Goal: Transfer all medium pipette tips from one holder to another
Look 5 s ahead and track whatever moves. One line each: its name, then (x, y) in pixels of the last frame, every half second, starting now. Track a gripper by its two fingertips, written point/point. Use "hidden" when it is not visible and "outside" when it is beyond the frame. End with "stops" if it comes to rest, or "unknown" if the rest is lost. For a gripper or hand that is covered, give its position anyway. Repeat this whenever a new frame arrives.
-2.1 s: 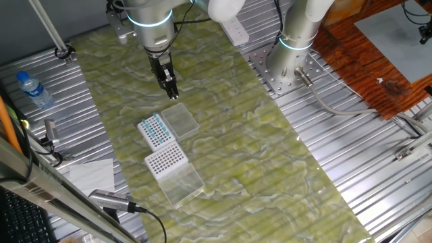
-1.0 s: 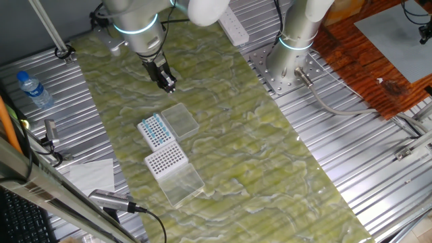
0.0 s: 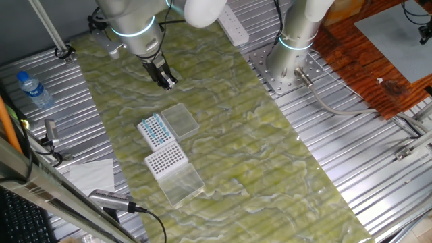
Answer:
gripper: (168, 89)/(168, 89) (168, 89)/(168, 89) (167, 89)/(167, 89) (167, 89)/(167, 89) (167, 89)/(167, 89) (164, 101)/(164, 101) (161, 128)/(159, 126) (162, 148)/(158, 144) (162, 147)/(158, 143) (160, 144)/(158, 142) (159, 142)/(158, 142)

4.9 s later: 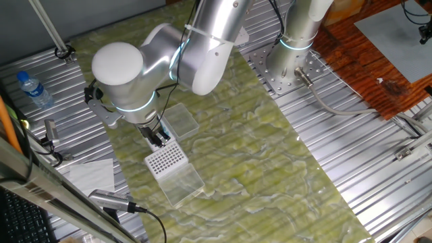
gripper: (159, 143)/(158, 142) (161, 144)/(157, 140) (163, 144)/(159, 140) (164, 143)/(160, 140) (162, 141)/(161, 140) (161, 136)/(160, 135) (158, 136)/(156, 135) (165, 132)/(164, 131) (168, 135)/(167, 134) stops

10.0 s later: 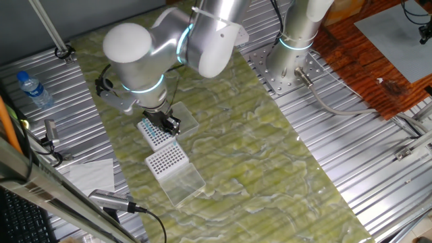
blue pipette tip: hidden hidden hidden hidden (167, 133) (167, 132) (167, 129) (173, 135) (178, 142) stops
gripper: (173, 134)/(163, 129) (173, 136)/(163, 131) (172, 135)/(165, 132) (170, 134)/(165, 132) (168, 133)/(166, 132) (167, 130)/(166, 129) (166, 126)/(164, 125) (169, 132)/(167, 131) (173, 139)/(172, 138) stops

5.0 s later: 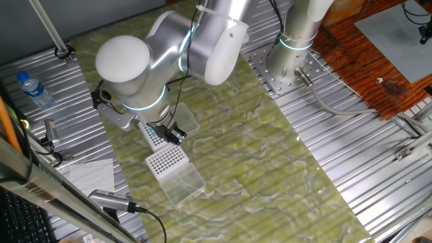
gripper: (175, 141)/(173, 140) (175, 143)/(174, 142) (176, 144)/(175, 143) (176, 144)/(175, 143) (177, 143)/(168, 138) (171, 133)/(165, 130) (169, 129)/(164, 127) (168, 128)/(163, 127) (168, 130)/(162, 128) (166, 127)/(163, 127) (165, 122)/(163, 122)

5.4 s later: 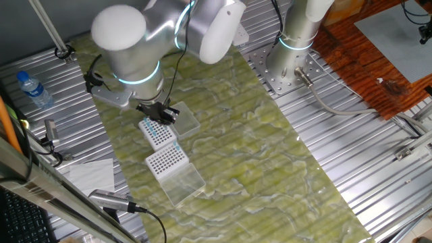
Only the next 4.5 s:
blue pipette tip: (168, 127) (177, 139) (180, 145) (182, 147) (182, 146) (182, 146) (182, 147) stops
gripper: (165, 125)/(164, 124) (172, 136)/(171, 135) (177, 142)/(175, 141) (178, 144)/(177, 143) (178, 144)/(177, 143) (178, 143)/(177, 142) (178, 144)/(177, 143) (179, 144)/(178, 143) (179, 147)/(177, 146) (179, 148)/(178, 147)

